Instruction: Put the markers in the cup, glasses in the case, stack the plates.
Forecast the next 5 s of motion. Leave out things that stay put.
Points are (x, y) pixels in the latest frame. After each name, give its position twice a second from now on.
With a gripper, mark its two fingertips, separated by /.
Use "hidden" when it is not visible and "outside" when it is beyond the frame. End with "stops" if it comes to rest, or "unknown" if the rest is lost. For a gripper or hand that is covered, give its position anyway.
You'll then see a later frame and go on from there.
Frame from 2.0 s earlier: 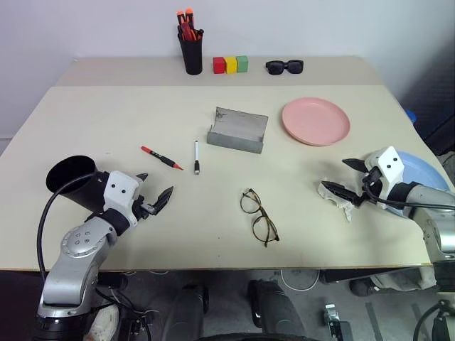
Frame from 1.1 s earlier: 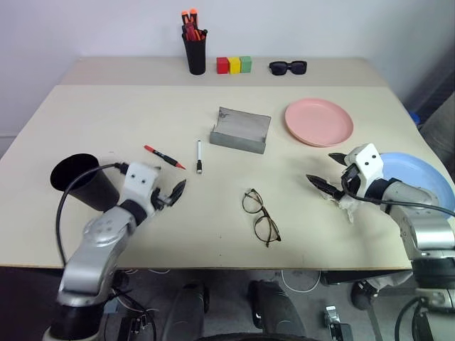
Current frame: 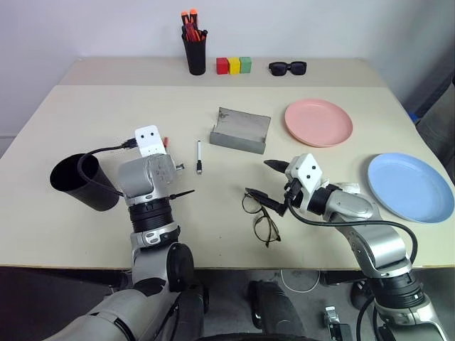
red and black marker: (164, 156) (116, 74) (23, 99) (47, 133) (113, 154) (117, 151) hidden hidden hidden hidden hidden
left gripper: (161, 162)/(165, 163) (120, 86)/(125, 86) (35, 121)/(43, 119) (34, 150)/(52, 144) (17, 143)/(70, 125) (40, 107)/(92, 94) (115, 157)/(140, 148) (125, 159)/(136, 155) (138, 159)/(145, 157) (146, 166)/(163, 164) (156, 165)/(164, 164)
right gripper: (264, 161)/(245, 188) (250, 162)/(233, 188) (228, 156)/(212, 182) (223, 160)/(209, 186) (223, 159)/(207, 185) (223, 159)/(207, 185) (227, 162)/(210, 186) (231, 166)/(213, 189) (233, 165)/(215, 188) stops

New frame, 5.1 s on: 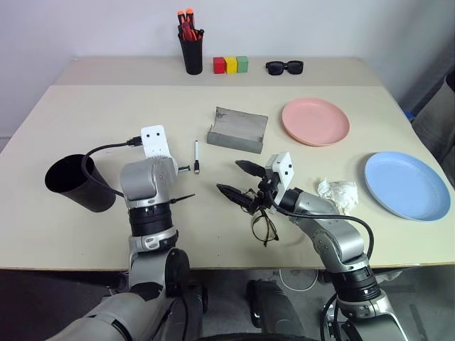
red and black marker: hidden (50, 48) (16, 112) hidden (87, 175) (87, 175) (87, 175) hidden (87, 175) hidden (87, 175)
white marker with black cap: (198, 157) (198, 157) (198, 157) (198, 157) (198, 157) hidden hidden (44, 89) (23, 117) hidden hidden
left gripper: (159, 164)/(164, 163) (58, 70)/(63, 68) (23, 126)/(31, 124) (34, 139)/(73, 128) (119, 108)/(154, 108) (185, 161)/(202, 163) (160, 142)/(165, 141) (45, 100)/(53, 98) (34, 119)/(51, 116) (87, 110)/(120, 109) (215, 125)/(238, 135)
right gripper: (235, 162)/(216, 185) (236, 160)/(218, 183) (225, 160)/(210, 185) (227, 159)/(211, 184) (230, 160)/(214, 183) (237, 161)/(219, 184) (238, 161)/(220, 183) (233, 158)/(216, 182) (227, 157)/(211, 181) (233, 156)/(216, 180) (260, 155)/(238, 175)

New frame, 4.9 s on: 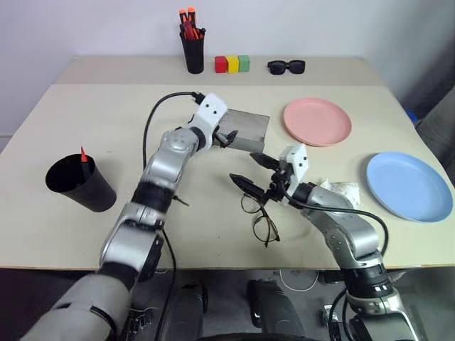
gray glasses case: (239, 131) (238, 135) (229, 146) (220, 162) (214, 173) (214, 173) (214, 173) (214, 173) (214, 173) (215, 178) (214, 178)
tortoiseshell eyeglasses: (260, 217) (260, 217) (260, 217) (260, 217) (260, 217) (260, 216) (257, 206) (237, 167) (219, 175) (219, 185) (217, 184)
left gripper: (212, 122)/(237, 131) (229, 136)/(238, 151) (228, 149)/(232, 162) (224, 159)/(229, 180) (225, 177)/(231, 205) (215, 201)/(223, 229) (204, 195)/(214, 222) (183, 193)/(199, 215) (178, 198)/(194, 218) (182, 190)/(193, 202) (217, 131)/(216, 135)
right gripper: (250, 154)/(229, 174) (300, 159)/(274, 180) (295, 168)/(271, 188) (286, 177)/(264, 197) (277, 191)/(258, 208) (271, 204)/(256, 215) (262, 201)/(259, 205) (240, 164)/(238, 168) (220, 172)/(218, 176) (217, 159)/(217, 183) (237, 169)/(229, 195)

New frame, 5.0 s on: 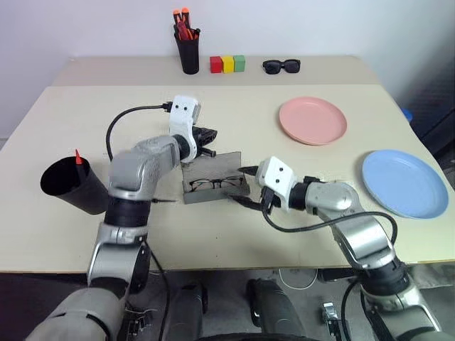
gray glasses case: (214, 178) (214, 182) (216, 193) stops
pink plate: (316, 121) (316, 121) (316, 121) (315, 120) (333, 127) (382, 146) (417, 169) (410, 185) stops
crumpled white tissue: (339, 195) (339, 195) (339, 195) (339, 195) (339, 195) (339, 195) (339, 195) (339, 195) (341, 193) (380, 181) hidden
left gripper: (217, 131)/(216, 135) (205, 153)/(207, 156) (202, 180)/(205, 185) (217, 174)/(220, 179) (229, 174)/(232, 180) (241, 178)/(244, 185) (253, 181)/(256, 188) (247, 188)/(250, 194) (247, 187)/(250, 194) (252, 182)/(255, 188) (201, 150)/(206, 154)
right gripper: (237, 169)/(229, 195) (259, 170)/(247, 196) (267, 168)/(255, 191) (300, 143)/(294, 153) (330, 141)/(327, 146) (373, 165)/(371, 170) (409, 187)/(405, 192) (360, 178)/(341, 201) (358, 195)/(355, 200) (393, 186)/(389, 190) (360, 153)/(335, 171)

